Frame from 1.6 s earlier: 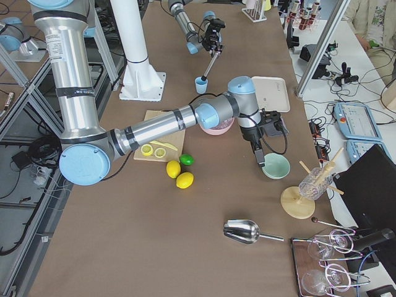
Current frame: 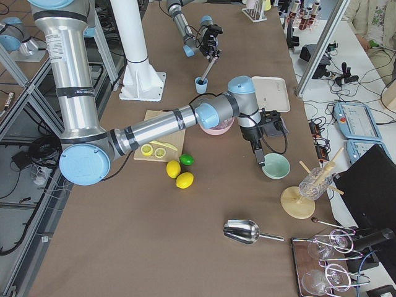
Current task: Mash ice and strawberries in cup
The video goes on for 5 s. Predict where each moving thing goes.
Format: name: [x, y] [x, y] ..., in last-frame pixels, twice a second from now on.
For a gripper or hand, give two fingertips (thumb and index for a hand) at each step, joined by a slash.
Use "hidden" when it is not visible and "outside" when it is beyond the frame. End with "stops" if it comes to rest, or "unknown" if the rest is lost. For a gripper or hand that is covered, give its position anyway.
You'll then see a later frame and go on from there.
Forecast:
metal muddler with black tip: [208, 71] [210, 68] [211, 65] [211, 66] [211, 68] [212, 68] [213, 67] [222, 50] [231, 33] [237, 18] [233, 9]
robot's left gripper: [214, 64]/[210, 63] [216, 61]/[212, 60] [219, 57]/[215, 56] [219, 59]/[215, 58] [218, 61]/[214, 60] [216, 64]/[212, 63] [220, 60]/[216, 59] [232, 48]/[228, 47] [246, 31]/[243, 30] [247, 12]/[246, 11] [242, 4]/[241, 4]
robot's right gripper: [257, 151]/[262, 166] [257, 151]/[262, 165] [257, 150]/[262, 164] [257, 150]/[262, 165] [258, 151]/[263, 165] [258, 152]/[263, 167] [258, 151]/[263, 166] [258, 147]/[264, 161] [260, 139]/[266, 153] [260, 127]/[267, 140] [255, 122]/[264, 133]

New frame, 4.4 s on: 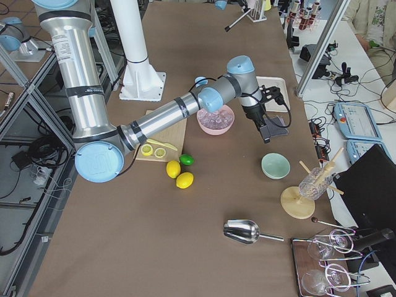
metal muddler with black tip: [238, 20] [234, 11] [230, 6] [228, 10] [227, 13] [226, 15] [225, 17] [224, 18] stops
robot's left gripper: [247, 15]/[246, 14] [242, 5]/[242, 5] [238, 3]/[238, 4] [236, 9]/[235, 10] [236, 14]/[236, 16] [235, 19]/[234, 20] [232, 21]/[232, 22] [231, 20]/[230, 22] stops
robot's right gripper: [260, 129]/[267, 142] [256, 123]/[264, 134] [254, 121]/[263, 132] [256, 122]/[264, 133] [256, 123]/[265, 134] [257, 125]/[266, 135] [259, 127]/[267, 136] stops

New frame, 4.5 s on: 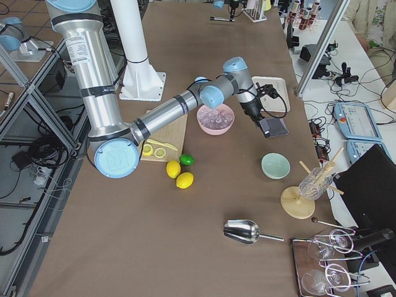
human hand on the left: [371, 45]/[369, 49] [371, 45]/[369, 49] [371, 45]/[369, 49] [371, 44]/[370, 48] [370, 38]/[371, 42] [370, 32]/[372, 36] [369, 26]/[372, 30] [368, 26]/[371, 30] stops
robot's left gripper: [229, 21]/[229, 23] [229, 22]/[229, 24] [234, 16]/[233, 21] [243, 7]/[242, 12] [253, 0]/[253, 5] outside/[259, 2] outside outside outside outside/[253, 0] outside/[250, 1]
robot's right gripper: [259, 128]/[268, 137] [260, 128]/[269, 137] [259, 129]/[268, 138] [257, 131]/[264, 143] [259, 140]/[263, 157] [252, 158]/[254, 176] [250, 165]/[252, 184] [250, 164]/[254, 183] [252, 164]/[255, 184] [252, 167]/[255, 187] [250, 167]/[252, 188]

